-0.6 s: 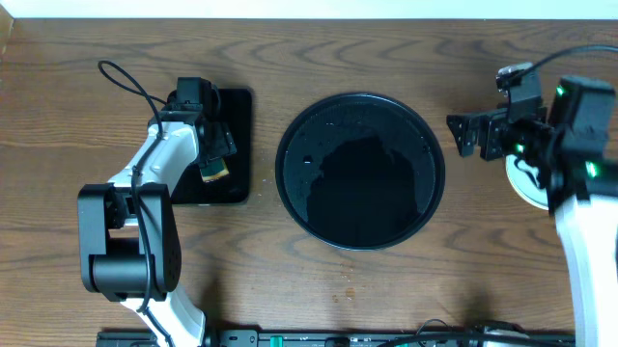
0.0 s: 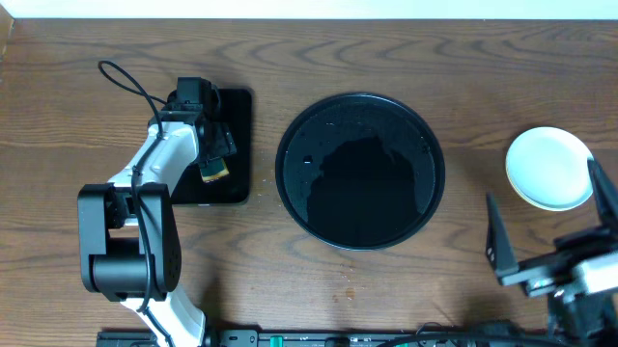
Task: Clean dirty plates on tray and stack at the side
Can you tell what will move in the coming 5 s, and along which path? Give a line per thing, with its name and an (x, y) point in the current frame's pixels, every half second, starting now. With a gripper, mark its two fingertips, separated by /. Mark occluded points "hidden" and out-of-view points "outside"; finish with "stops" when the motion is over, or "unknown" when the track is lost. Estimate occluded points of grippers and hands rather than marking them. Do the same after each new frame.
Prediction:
robot's left gripper: (184, 157)/(220, 147) (184, 157)/(220, 147) (183, 157)/(220, 147) (183, 157)/(220, 147) (183, 157)/(220, 147) (183, 157)/(220, 147) (184, 157)/(220, 147) (170, 134)/(210, 121) (103, 125)/(157, 104) (81, 245)/(138, 222) (106, 214)/(148, 196)
robot's right gripper: (490, 191)/(585, 160) (464, 199)/(536, 184) (442, 196)/(497, 187) (444, 199)/(497, 195) stops

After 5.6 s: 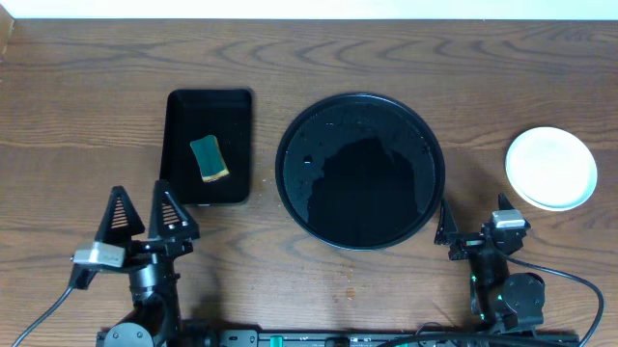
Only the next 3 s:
robot's left gripper: (121, 186)/(162, 180) (135, 185)/(176, 178) (145, 186)/(184, 179) (168, 202)/(206, 191) stops

